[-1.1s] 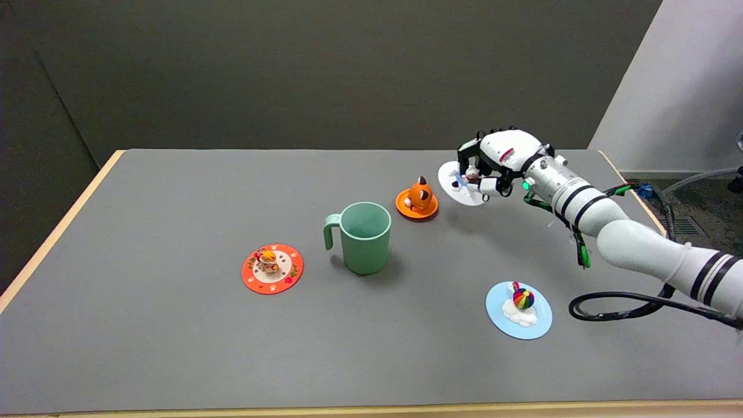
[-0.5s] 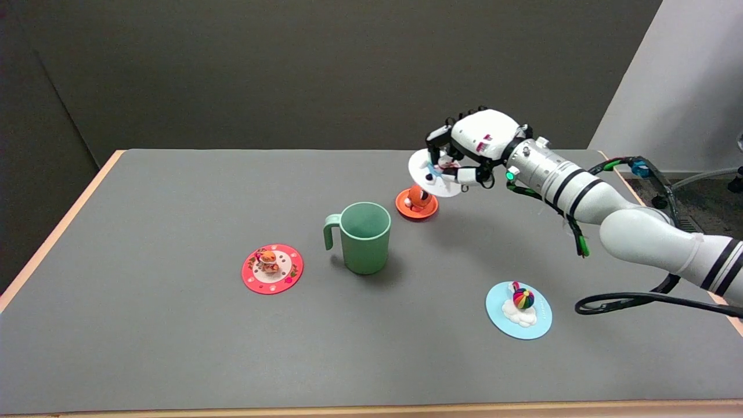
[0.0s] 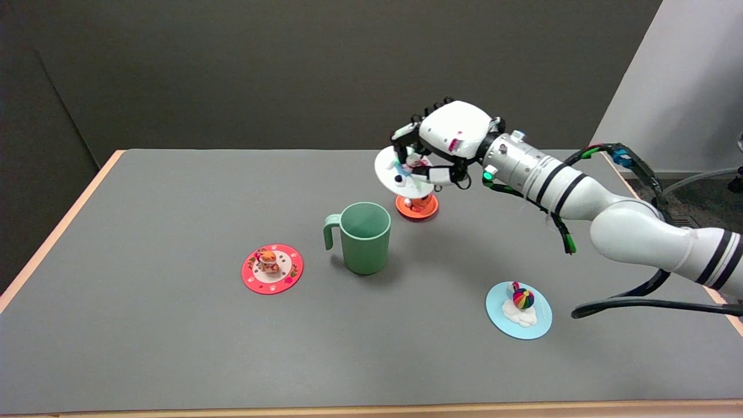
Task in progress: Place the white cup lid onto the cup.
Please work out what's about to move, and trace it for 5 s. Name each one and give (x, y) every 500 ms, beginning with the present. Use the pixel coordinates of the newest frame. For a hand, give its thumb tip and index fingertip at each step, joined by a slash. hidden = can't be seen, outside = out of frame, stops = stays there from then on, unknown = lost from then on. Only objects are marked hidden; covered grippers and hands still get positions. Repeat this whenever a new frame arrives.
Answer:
white cup lid: (404, 171) (375, 178) (371, 190) (366, 203) (363, 212) (362, 215) stops
robot hand: (416, 173)/(403, 159) (387, 178)/(373, 166) (381, 189)/(367, 179) (375, 201)/(361, 191) (371, 208)/(355, 199) (371, 207)/(349, 201) (373, 200)/(344, 195) (388, 166)/(354, 158) (428, 127)/(399, 113) (487, 128)/(468, 109) (529, 147)/(518, 124)

